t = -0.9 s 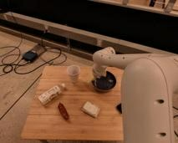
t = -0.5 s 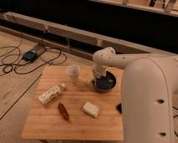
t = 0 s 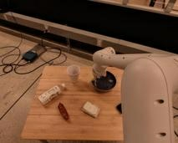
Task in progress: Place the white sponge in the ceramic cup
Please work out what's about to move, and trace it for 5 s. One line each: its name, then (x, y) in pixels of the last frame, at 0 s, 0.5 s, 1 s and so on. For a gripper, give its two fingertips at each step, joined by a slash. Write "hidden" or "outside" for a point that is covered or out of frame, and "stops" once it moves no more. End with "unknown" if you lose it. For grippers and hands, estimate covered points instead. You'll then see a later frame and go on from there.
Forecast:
white sponge: (91, 109) (91, 109) (91, 109) (91, 109) (91, 109) (91, 109) (91, 109) (91, 110) (92, 110) (93, 111) (94, 107)
robot gripper: (92, 80)/(104, 77) (92, 80)/(104, 77) (92, 81)/(104, 77) (89, 86)/(102, 82) (87, 91)/(100, 87) (85, 97)/(98, 92) (82, 106)/(97, 101) (83, 110)/(97, 105) (84, 112)/(97, 107) (87, 110)/(97, 107) (88, 106)/(96, 103)

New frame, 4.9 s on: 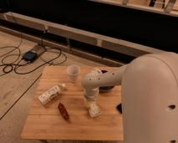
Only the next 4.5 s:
white sponge: (94, 109) (93, 100) (92, 88) (88, 75) (82, 69) (79, 68) (76, 68) (74, 68) (74, 70) (74, 71)
robot gripper: (88, 108)/(97, 105) (88, 98)/(96, 96) (88, 87)/(95, 84) (84, 74)/(91, 72) (78, 68)/(84, 66) (75, 67)/(81, 65) (71, 66)/(78, 64) (69, 65)/(77, 63) (69, 64)/(79, 63) (69, 64)/(80, 63)

